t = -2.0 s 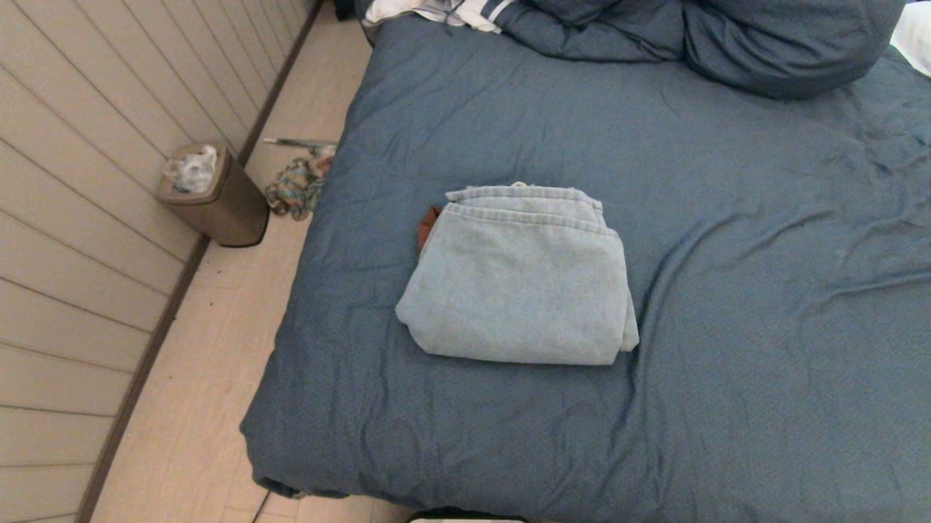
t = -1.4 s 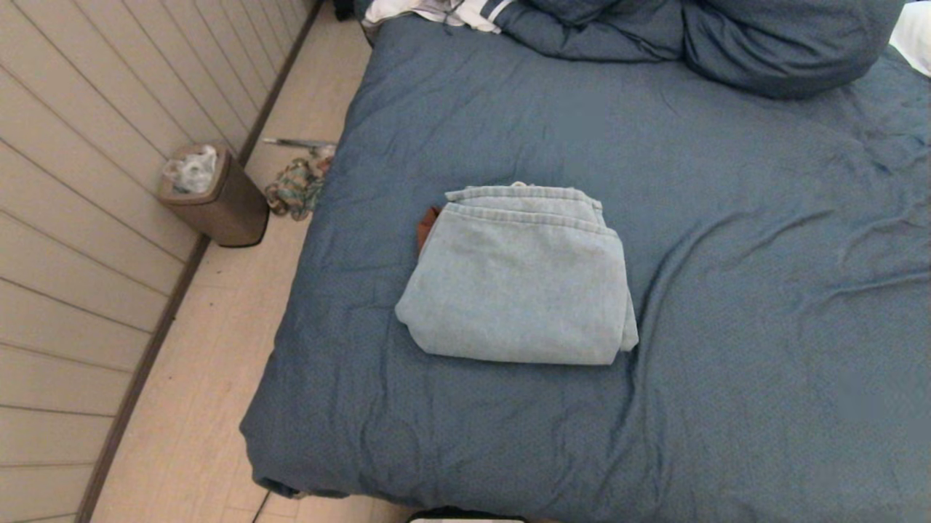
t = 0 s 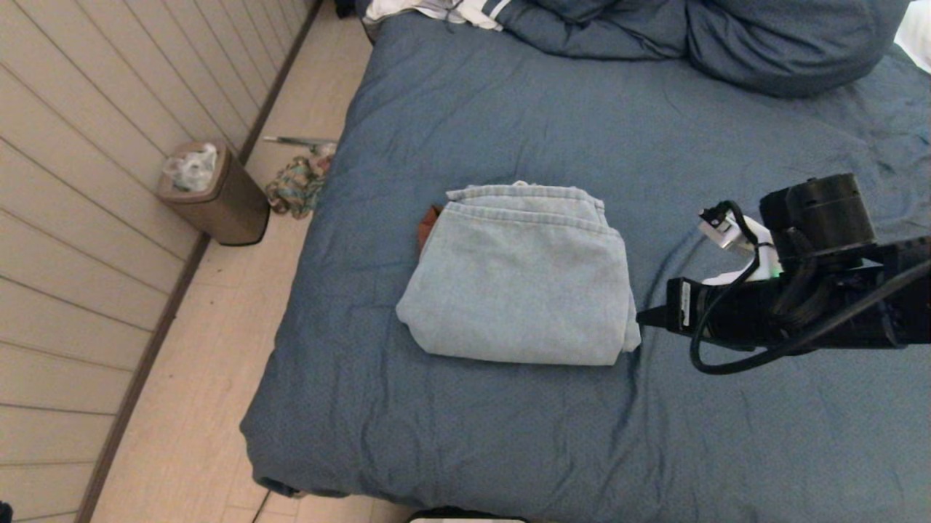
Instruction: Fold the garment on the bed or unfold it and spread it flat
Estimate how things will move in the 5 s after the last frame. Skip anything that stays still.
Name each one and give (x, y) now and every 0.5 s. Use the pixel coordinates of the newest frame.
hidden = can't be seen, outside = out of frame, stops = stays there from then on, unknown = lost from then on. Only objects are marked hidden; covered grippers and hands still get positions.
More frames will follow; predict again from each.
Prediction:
robot's left gripper: outside (199, 331) (366, 302) (403, 299) (401, 246) (401, 205) (423, 194) (447, 212) (449, 211) (447, 199) (448, 208)
robot's right gripper: (660, 319) (627, 303) (595, 300) (595, 304) (598, 243) (594, 205) (584, 207) stops

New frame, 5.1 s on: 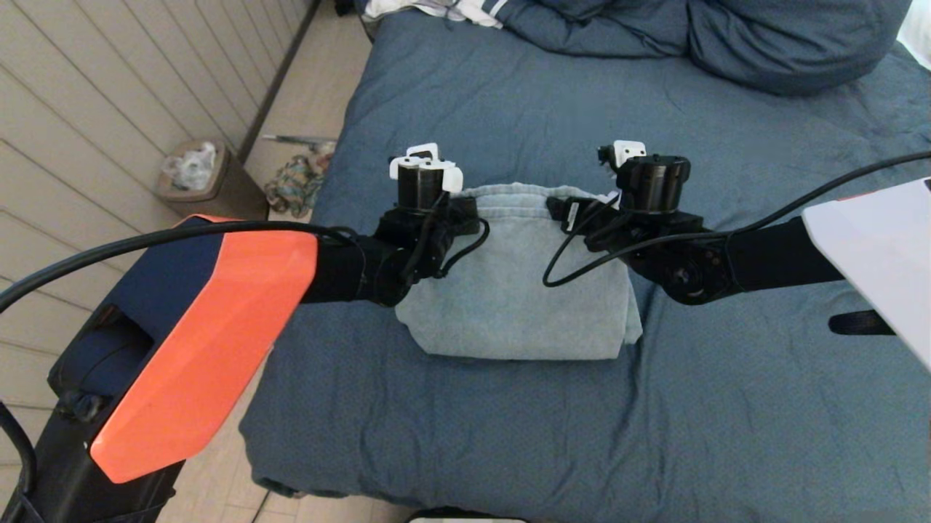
light blue denim shorts: (522, 276) (525, 277) (529, 279) (528, 277) (527, 275) (525, 273) (525, 275) (526, 275) (528, 276) (533, 290) (533, 317)
robot's left gripper: (447, 207) (463, 222) (476, 236) (452, 199) (447, 194) (450, 200) (452, 205) (451, 206) (444, 211) (432, 259) (448, 320)
robot's right gripper: (587, 208) (587, 208) (587, 208) (588, 208) (591, 205) (589, 205) (584, 214) (587, 211) (609, 200) (641, 249) (641, 328)

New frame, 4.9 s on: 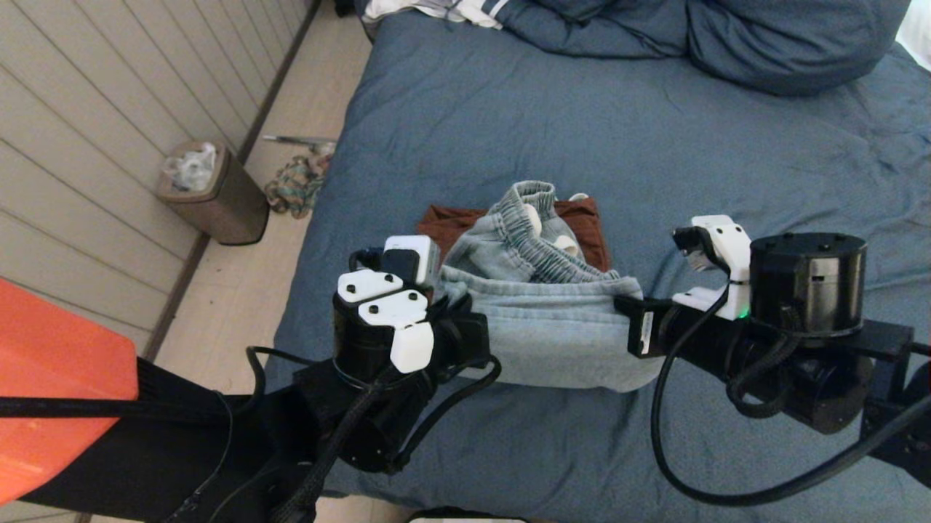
light blue denim shorts: (534, 307) (530, 348) (529, 357) stops
robot's left gripper: (444, 302) (460, 372) (461, 401) (456, 291) (492, 242) (521, 268) (504, 257) (480, 235) (497, 253) (535, 279) (537, 290)
robot's right gripper: (647, 305) (637, 369) (643, 375) (618, 273) (575, 261) (580, 290) (576, 332) (575, 321) (627, 286) (654, 365) (643, 395)

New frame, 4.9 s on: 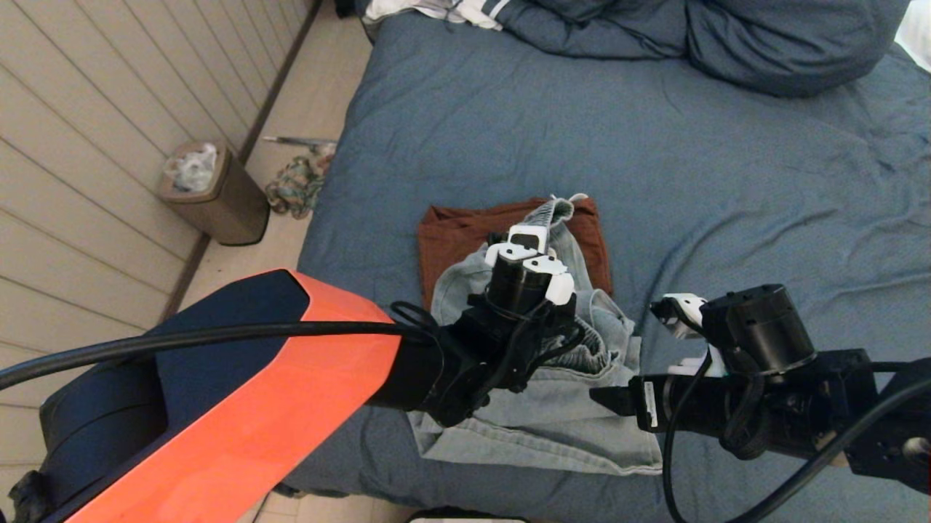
light blue denim shorts: (527, 360) (527, 361) (527, 362) (529, 366) (531, 374) (533, 384) (535, 391) stops
robot's left gripper: (538, 290) (526, 286) (524, 285) (516, 279) (490, 257) (482, 248) (481, 238) (511, 243) (560, 293) (613, 366) (619, 399)
robot's right gripper: (644, 393) (633, 388) (618, 379) (640, 402) (684, 468) (680, 465) (697, 443) (742, 339) (713, 287) (702, 274) (701, 283)

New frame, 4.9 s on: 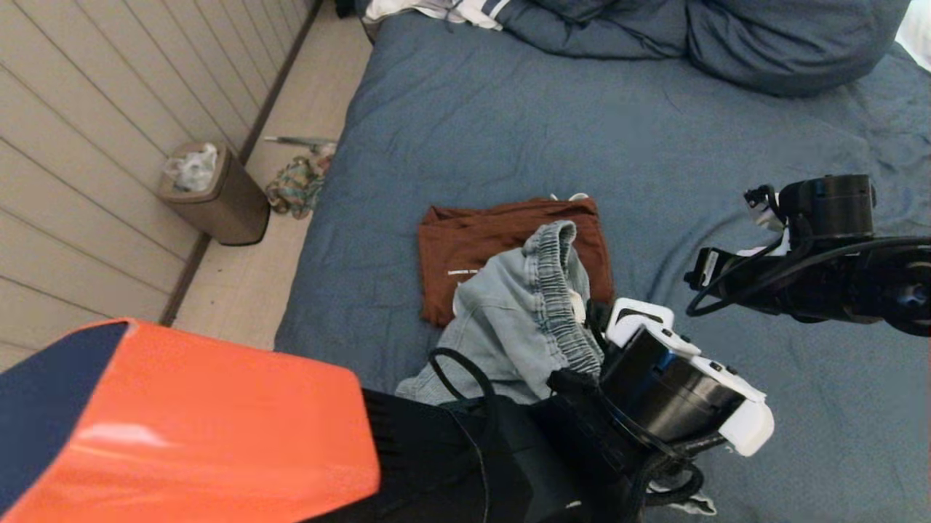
light blue denim shorts: (537, 392) (537, 391) (537, 390) (537, 389) (534, 381) (525, 368) (515, 357) (509, 353) (493, 343) (488, 341) (484, 340)
robot's left gripper: (620, 394) (619, 413) (622, 422) (622, 416) (569, 353) (419, 248) (370, 224) (356, 212) (328, 181) (317, 181) (306, 173)
robot's right gripper: (702, 281) (700, 285) (700, 289) (697, 290) (689, 289) (667, 266) (611, 225) (553, 213) (545, 205) (537, 210) (527, 212)

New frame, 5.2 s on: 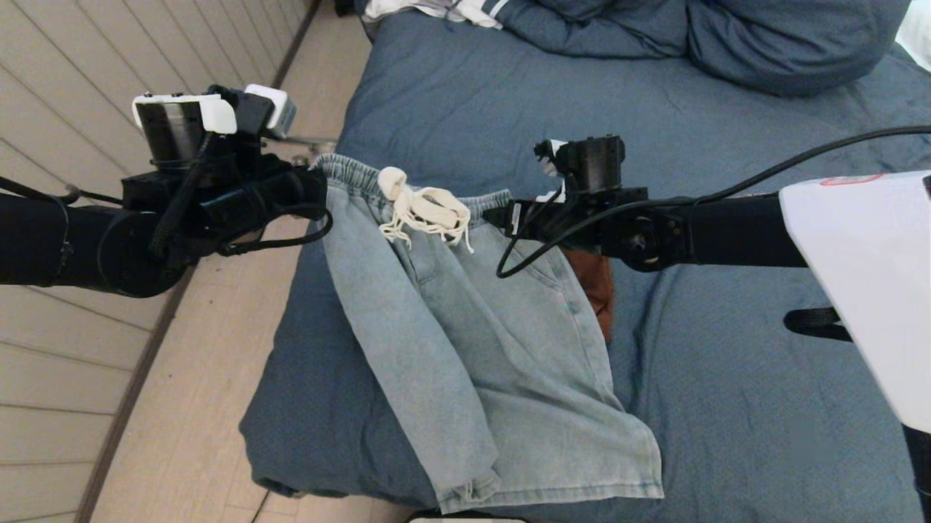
light blue denim shorts: (482, 338) (479, 340) (476, 338) (476, 336) (465, 320) (433, 281) (452, 255) (475, 229) (498, 203) (486, 245) (488, 277)
robot's left gripper: (302, 176) (293, 181) (294, 182) (292, 178) (268, 143) (193, 82) (113, 34) (164, 15) outside (342, 12) (412, 102)
robot's right gripper: (523, 218) (514, 226) (513, 223) (518, 215) (524, 193) (526, 156) (567, 102) (625, 76) (726, 49) (805, 74) (751, 149)

